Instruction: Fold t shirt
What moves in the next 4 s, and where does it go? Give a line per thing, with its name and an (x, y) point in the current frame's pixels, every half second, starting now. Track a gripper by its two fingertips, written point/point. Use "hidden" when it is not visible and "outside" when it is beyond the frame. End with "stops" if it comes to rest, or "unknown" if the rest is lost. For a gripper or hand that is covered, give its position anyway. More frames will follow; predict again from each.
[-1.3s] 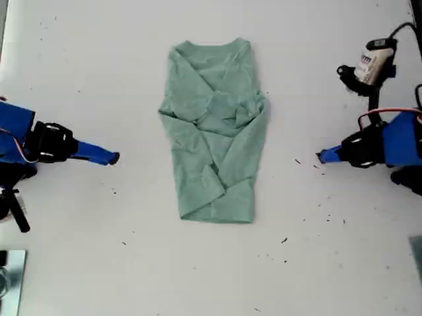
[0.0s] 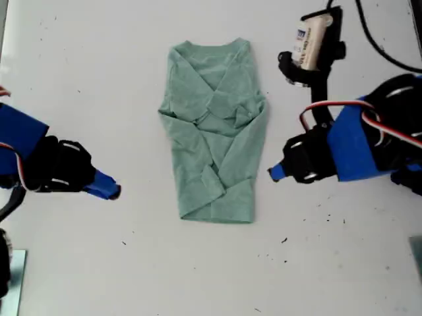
mint green shirt: (214, 128) (214, 128) (214, 129) (214, 130) (211, 150) (208, 145) (206, 117) stops
robot's left gripper: (120, 196)/(120, 196) (152, 206)/(139, 199) (187, 200)/(173, 194) (193, 198)/(193, 198) (199, 236)/(199, 236) (201, 214)/(201, 214) (194, 76)/(177, 79) (115, 93)/(108, 98) (119, 144)/(115, 146)
robot's right gripper: (270, 172)/(273, 171) (257, 182)/(285, 173) (252, 195)/(277, 186) (243, 202)/(245, 201) (244, 215)/(246, 214) (233, 185)/(234, 184) (230, 60)/(253, 57) (323, 65)/(338, 69) (326, 112)/(338, 118)

